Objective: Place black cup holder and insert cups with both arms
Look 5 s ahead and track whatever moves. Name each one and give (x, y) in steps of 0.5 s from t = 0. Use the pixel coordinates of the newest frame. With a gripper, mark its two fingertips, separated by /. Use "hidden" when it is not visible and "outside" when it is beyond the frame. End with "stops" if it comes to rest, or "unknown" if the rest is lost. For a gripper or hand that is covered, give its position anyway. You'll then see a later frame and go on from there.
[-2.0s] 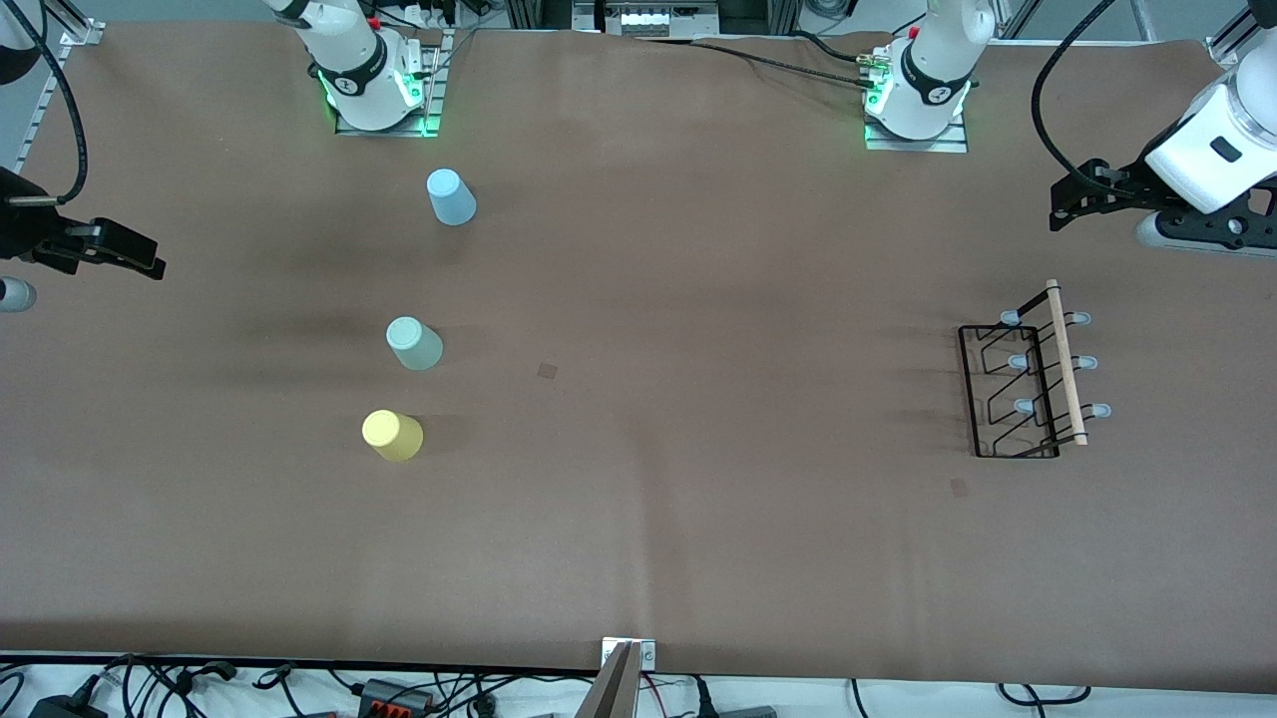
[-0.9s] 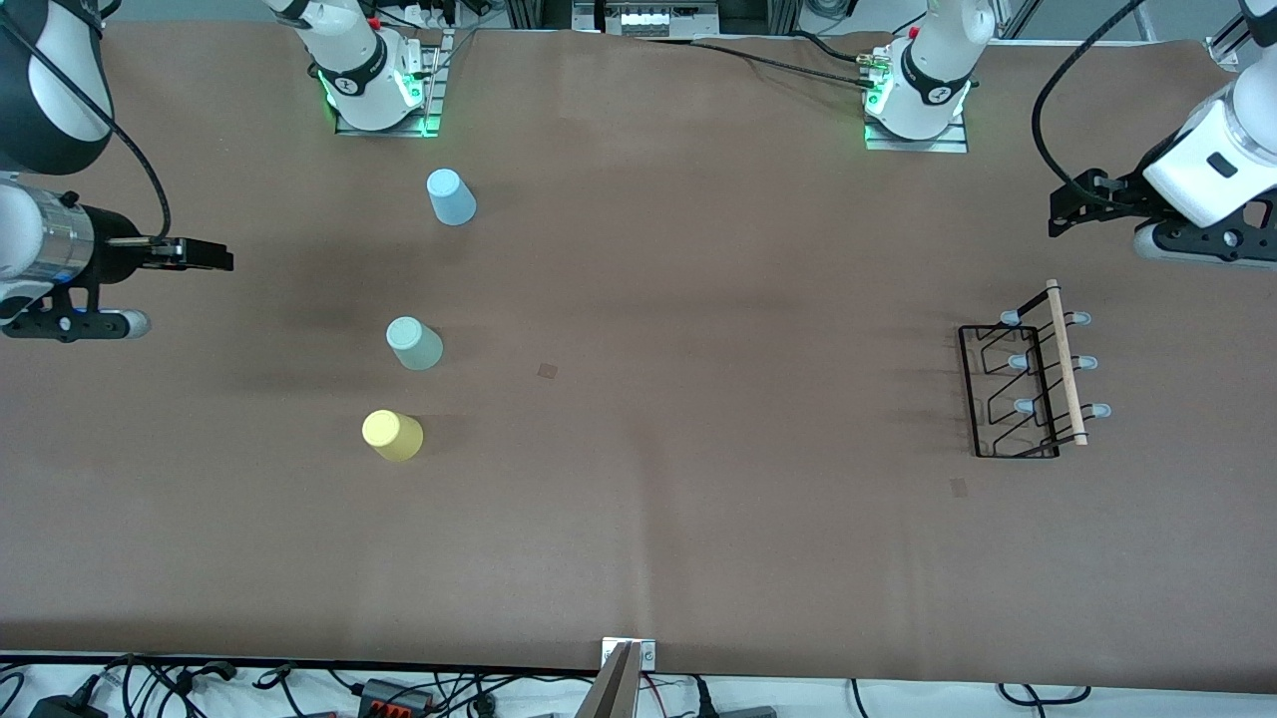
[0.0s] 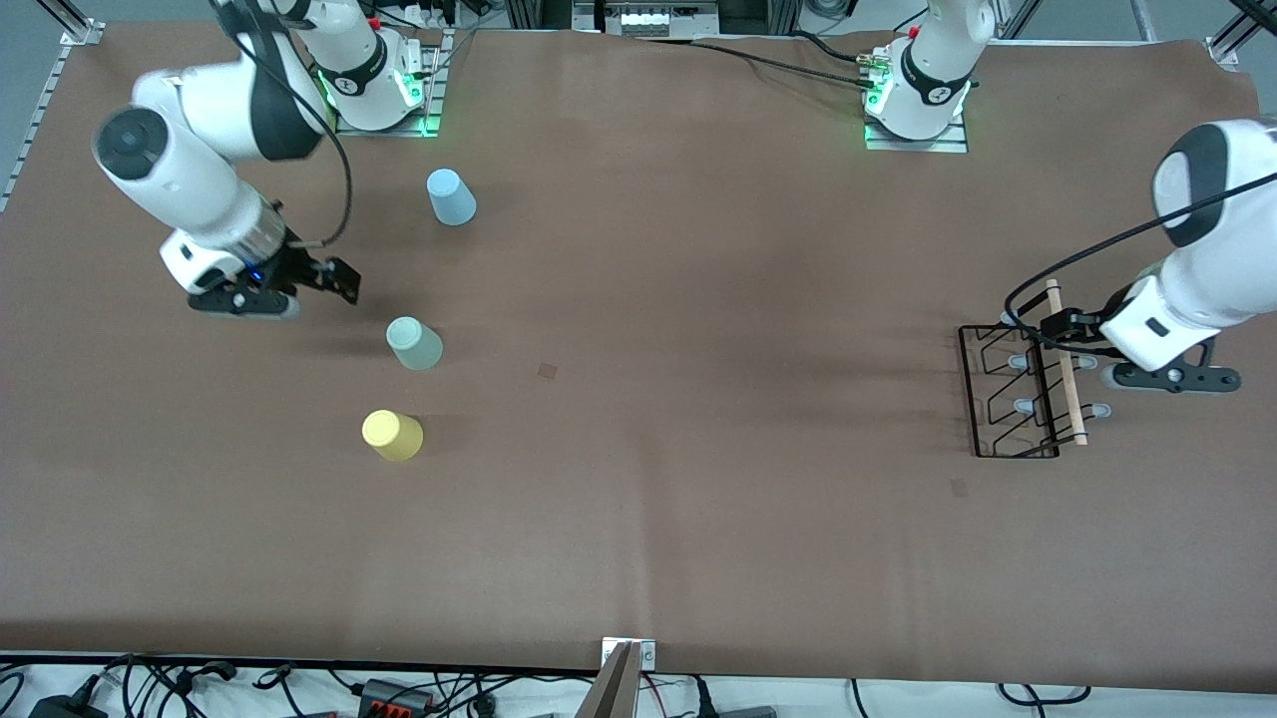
black wire cup holder with wooden handle: (1030, 377) (1030, 377) (1030, 377) (1027, 379) (1025, 380) (978, 361) (817, 336) (728, 324) (697, 321) (676, 317) (669, 315)
pale green cup: (415, 343) (415, 343) (415, 343) (415, 343) (415, 343) (415, 343) (411, 343) (403, 337) (393, 325) (380, 314) (365, 299)
robot's left gripper: (1051, 342)/(1120, 345) (1044, 361)/(1108, 364) (1049, 368)/(1092, 370) (1050, 373)/(1072, 373) (1056, 378)/(1067, 378) (1000, 357)/(1012, 358) (815, 319)/(826, 320) (719, 299)/(729, 300) (684, 303)/(694, 303) (668, 300)/(678, 300) (659, 307)/(693, 311)
robot's right gripper: (293, 295)/(350, 298) (337, 343)/(389, 344) (369, 343)/(420, 347) (380, 346)/(430, 349) (382, 342)/(432, 347) (386, 343)/(431, 347) (392, 345)/(428, 348) (368, 334)/(407, 336) (362, 328)/(401, 329) (351, 313)/(392, 312) (331, 294)/(375, 293)

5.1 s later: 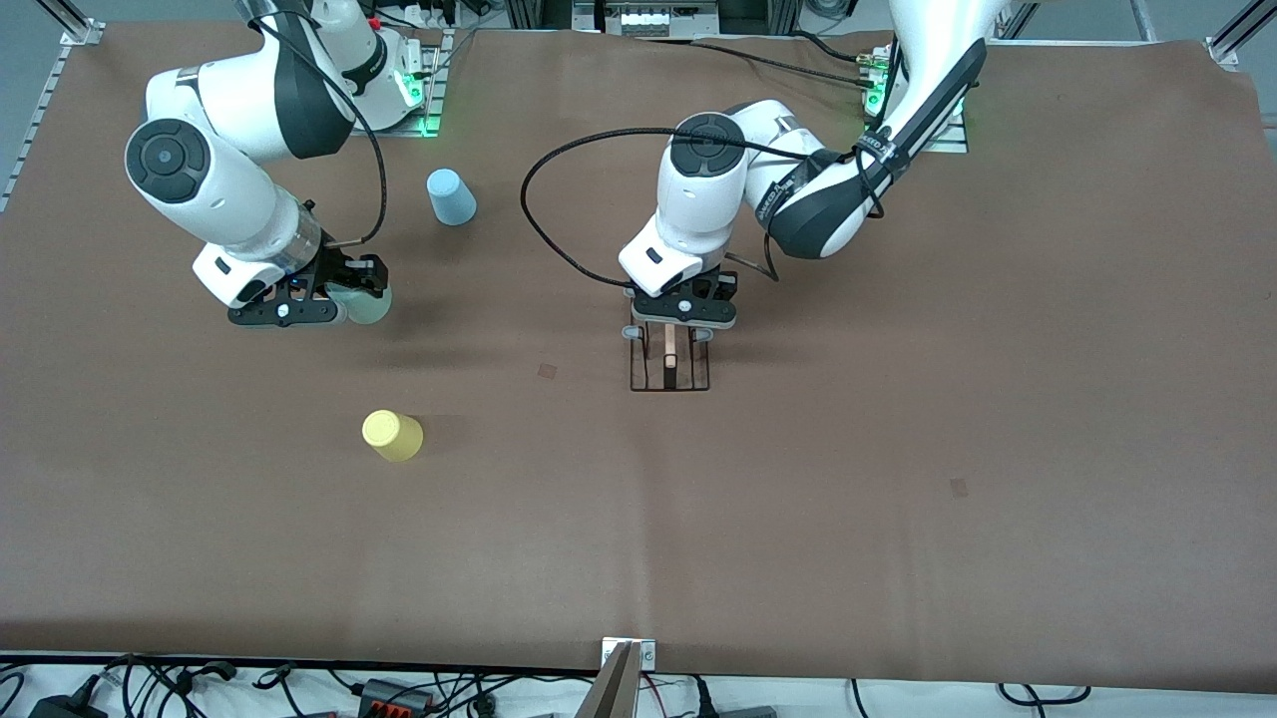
pale green cup: (363, 297) (380, 296) (527, 253) (597, 252) (630, 246) (629, 260) stops
robot's left gripper: (658, 309)/(696, 312) (736, 333)/(803, 340) (898, 314)/(977, 329) (1009, 264)/(1093, 286) (1080, 250)/(1159, 259) (1086, 254)/(1164, 261) (1095, 252)/(1174, 258) stops
robot's right gripper: (331, 294)/(375, 293) (349, 292)/(393, 293) (514, 237)/(555, 250) (596, 241)/(633, 256) (609, 234)/(646, 248) (602, 237)/(647, 254) (523, 286)/(577, 305) (347, 372)/(406, 376) (332, 424)/(390, 419) (355, 441)/(410, 435) (361, 440)/(414, 434)

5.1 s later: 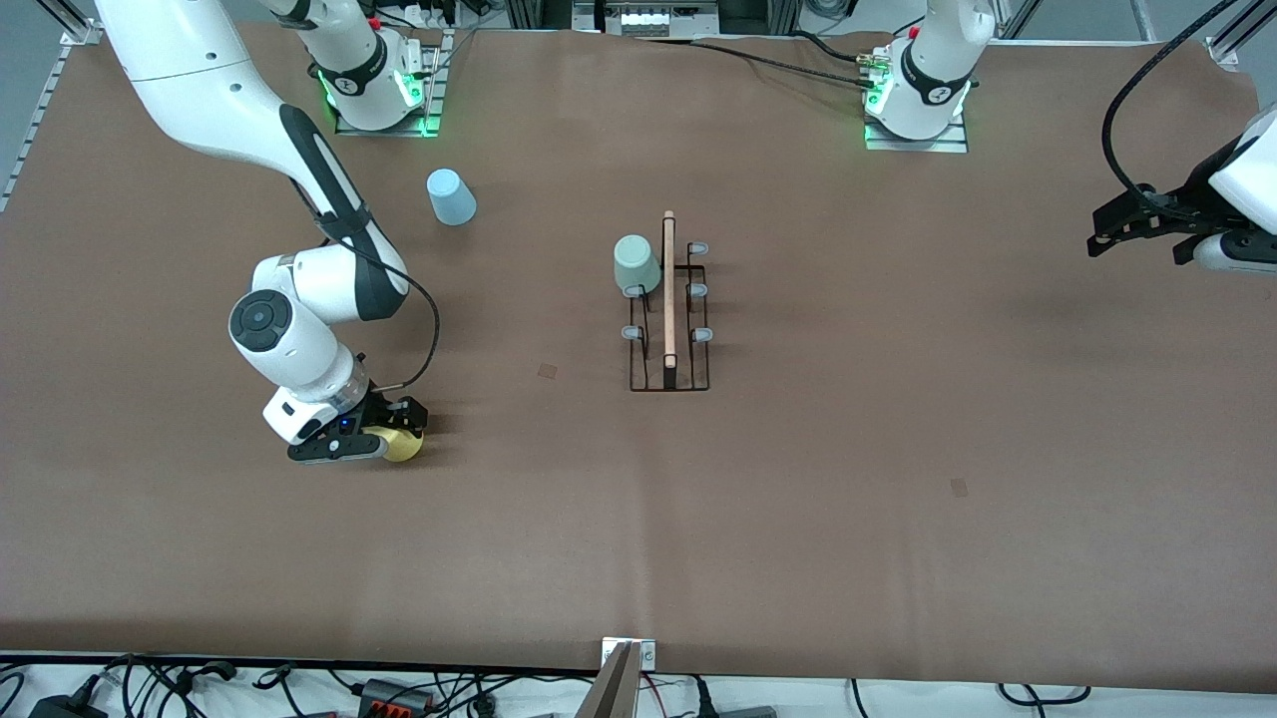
yellow cup: (393, 435) (393, 435) (455, 398) (602, 357) (631, 346) (626, 340) (626, 333) (633, 337) stops
robot's left gripper: (1094, 250)/(1174, 257) (1091, 249)/(1170, 257) (1091, 249)/(1170, 257) (1090, 248)/(1168, 255) (1087, 234)/(1165, 241) (1087, 225)/(1164, 233) stops
robot's right gripper: (362, 440)/(415, 434) (368, 441)/(407, 435) (429, 391)/(471, 395) (588, 345)/(626, 360) (609, 337)/(647, 351) (601, 328)/(639, 343) (602, 323)/(641, 338) (606, 326)/(645, 341) (525, 334)/(582, 357) (212, 312)/(280, 332) (18, 264)/(95, 279)

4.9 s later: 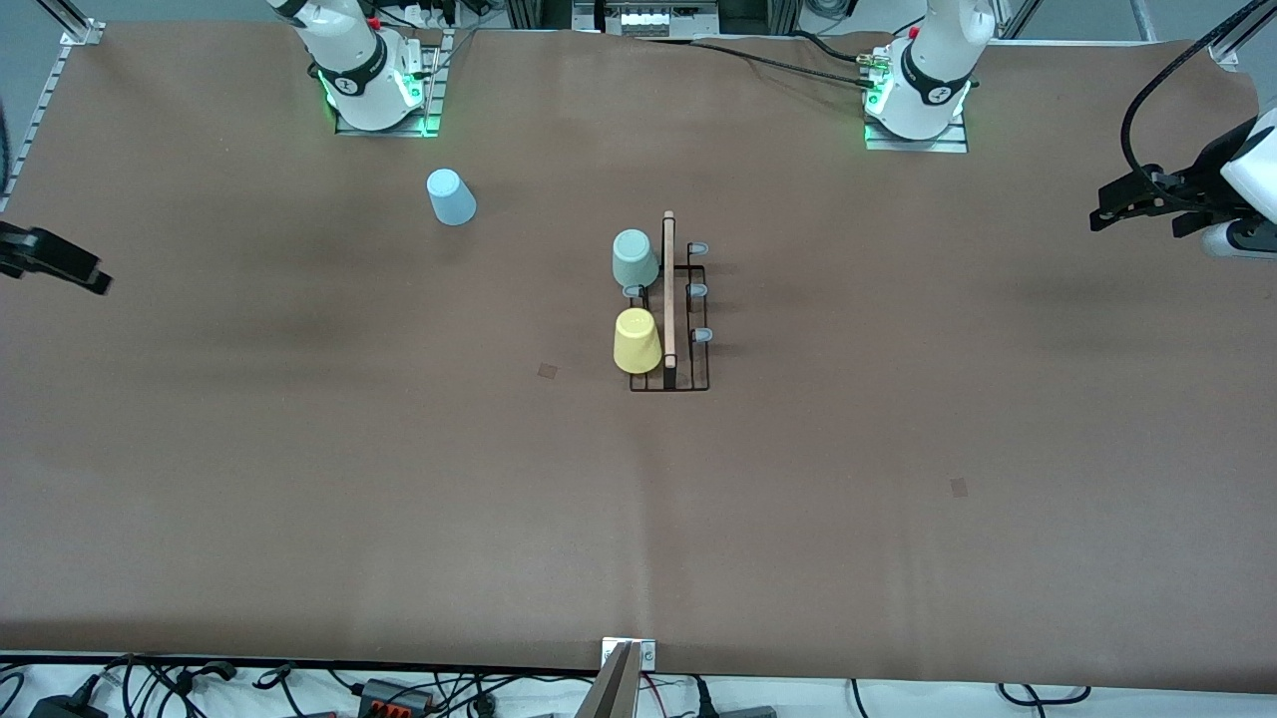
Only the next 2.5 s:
robot's right gripper: (31, 272)/(107, 288) (57, 235)/(130, 248) (63, 260)/(142, 270) (62, 257)/(142, 268) (58, 255)/(137, 266) (44, 252)/(122, 265)

